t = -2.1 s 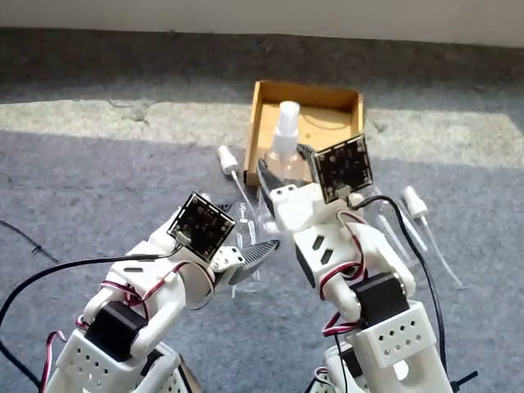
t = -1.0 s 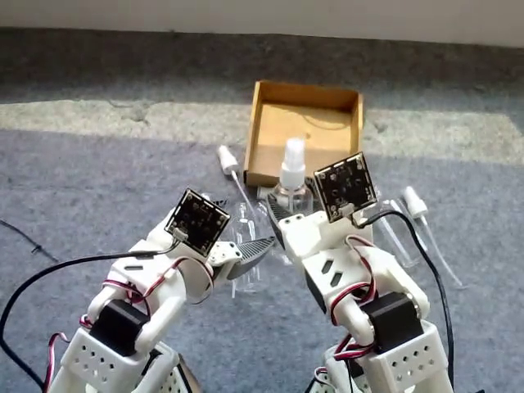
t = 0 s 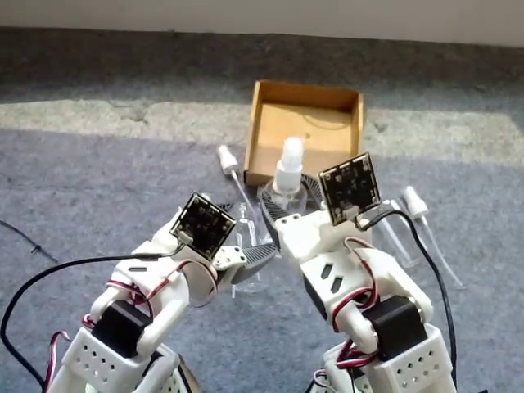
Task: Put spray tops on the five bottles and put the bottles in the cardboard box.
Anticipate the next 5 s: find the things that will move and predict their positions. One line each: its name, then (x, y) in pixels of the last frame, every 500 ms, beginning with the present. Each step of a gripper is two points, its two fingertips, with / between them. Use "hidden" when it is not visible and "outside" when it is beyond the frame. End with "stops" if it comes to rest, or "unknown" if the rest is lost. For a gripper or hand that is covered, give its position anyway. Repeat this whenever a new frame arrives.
clear bottle with white spray top: (284, 198) (275, 199) hidden hidden hidden (348, 86) (347, 88) hidden hidden hidden hidden
left gripper: (234, 205)/(281, 245) (230, 201)/(277, 240) (237, 211)/(282, 250) (243, 220)/(286, 258) stops
right gripper: (263, 191)/(301, 174) (255, 189)/(299, 172) (292, 136)/(331, 126) (324, 94)/(358, 88) (333, 91)/(365, 87) (338, 85)/(371, 84) (336, 87)/(370, 86) (335, 90)/(372, 89) (333, 93)/(373, 90) (330, 96)/(371, 91) (330, 91)/(373, 85)

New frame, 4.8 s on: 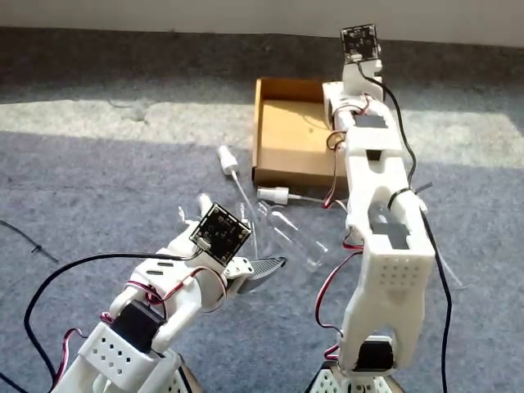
right gripper: (327, 98)/(369, 93) (333, 79)/(377, 74) (345, 73)/(401, 68) (358, 162)/(405, 147) (359, 219)/(399, 201) (367, 215)/(403, 200) (363, 221)/(398, 205) (364, 232)/(399, 218) (373, 249)/(409, 241) (382, 266)/(420, 264) (380, 274)/(416, 269)

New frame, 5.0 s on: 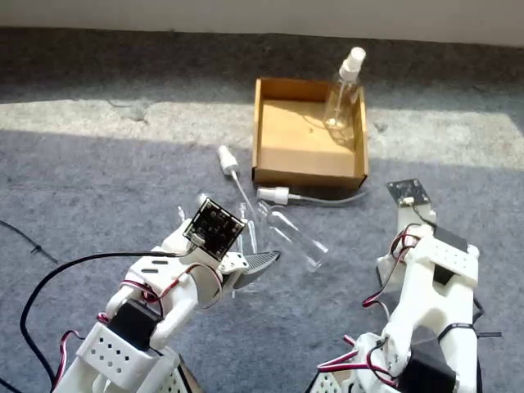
clear plastic bottle: hidden hidden hidden hidden hidden hidden (393, 243) (355, 262) (350, 264) stops
left gripper: (237, 215)/(280, 253) (237, 215)/(280, 253) (237, 215)/(280, 253) (199, 204)/(251, 233) (161, 192)/(223, 214) (123, 180)/(194, 194) (131, 187)/(184, 193) (173, 188)/(214, 194) (186, 192)/(224, 197) (190, 205)/(224, 211) (186, 203)/(220, 208)
right gripper: (380, 274)/(416, 269) (377, 270)/(411, 259) (373, 277)/(404, 261) (391, 261)/(426, 250) (410, 245)/(448, 239) (428, 229)/(469, 228) (362, 235)/(405, 227) (325, 258)/(366, 246) (319, 260)/(360, 248) stops

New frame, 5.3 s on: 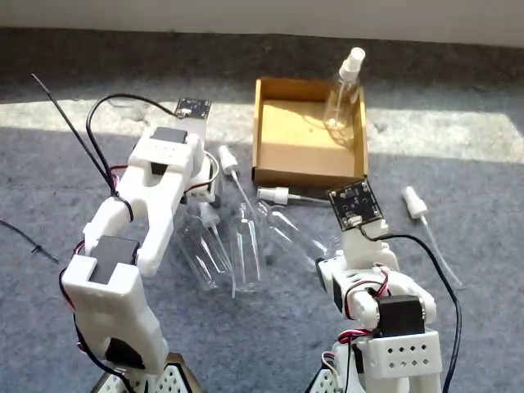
clear plastic bottle: (350, 264) (350, 264) (350, 264) (350, 264) (350, 264) (349, 264) (346, 266) (343, 266) (338, 264) (341, 264) (343, 266)
clear plastic bottle: (201, 251) (199, 253) (199, 253) (199, 253) (185, 243) hidden hidden hidden hidden hidden hidden
left gripper: (183, 202)/(219, 205) (185, 203)/(199, 205) (178, 170)/(201, 173) (209, 258)/(224, 267) (187, 260)/(202, 267) (145, 234)/(162, 239) (75, 192)/(96, 191) outside outside (80, 224)/(101, 223) (159, 211)/(179, 210)
right gripper: (319, 260)/(360, 248) (319, 260)/(360, 248) (318, 259)/(360, 247) (318, 259)/(360, 247) (318, 259)/(360, 247) (318, 260)/(359, 249) (316, 264)/(356, 251) (314, 265)/(353, 250) (310, 263)/(348, 248) (313, 262)/(352, 247) (315, 264)/(354, 249)

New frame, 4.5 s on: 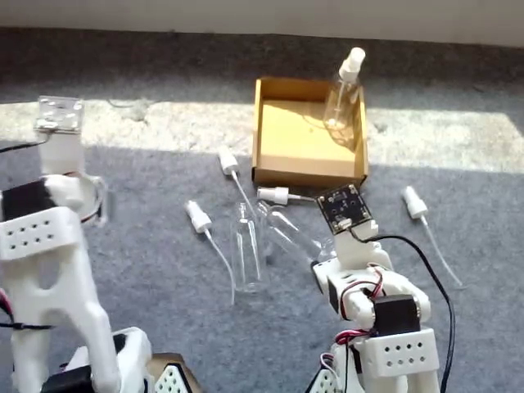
clear plastic bottle: (341, 264) (343, 266) (344, 266) (344, 266) (330, 254) (295, 225) (284, 231) (273, 236) (272, 236) (273, 234) (292, 225)
white spray top with tube: (210, 239) (210, 239) (207, 243) (203, 248) (187, 226) (147, 176) (181, 156) (214, 135) (240, 142) (260, 164) (265, 183)
left gripper: (80, 224)/(101, 223) (159, 211)/(179, 210) (185, 213)/(203, 213) (197, 219)/(213, 219) (176, 194)/(194, 193) (128, 138)/(151, 133) (160, 115)/(188, 114) (192, 93)/(225, 95) (223, 101)/(253, 104) (249, 124)/(276, 126) (268, 138)/(285, 140)
right gripper: (313, 262)/(352, 247) (315, 264)/(354, 249) (315, 264)/(355, 250) (315, 264)/(355, 250) (303, 250)/(340, 235) (271, 214)/(305, 196) (258, 222)/(291, 201) (245, 229)/(276, 206) (244, 230)/(274, 206) (247, 231)/(276, 205) (268, 217)/(302, 196)

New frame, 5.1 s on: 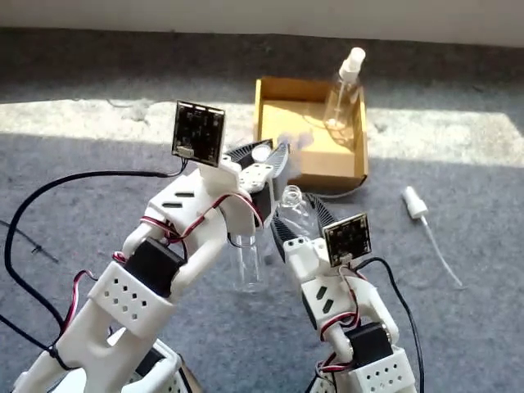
clear plastic bottle: (296, 223) (293, 225) (293, 225) (292, 224) (292, 224) (287, 227) (279, 231) (278, 233) (278, 233) (288, 206) (301, 172)
white spray top with tube: (265, 187) (277, 191) (280, 198) (283, 204) (284, 205) (279, 208) (273, 214) (270, 215) (270, 215) (285, 180) (304, 137)
left gripper: (271, 140)/(287, 142) (279, 142)/(296, 144) (254, 134)/(280, 137) (244, 136)/(274, 140) (259, 148)/(289, 155) (264, 141)/(294, 148) (256, 139)/(286, 145) (261, 149)/(290, 156) (276, 137)/(306, 144) (258, 150)/(288, 159) (231, 170)/(260, 182)
right gripper: (273, 214)/(309, 194) (264, 214)/(300, 196) (264, 212)/(299, 195) (264, 210)/(299, 195) (264, 211)/(299, 195) (259, 215)/(294, 196) (251, 222)/(285, 200) (250, 224)/(282, 202) (250, 224)/(282, 202) (263, 190)/(299, 174) (280, 147)/(320, 139)

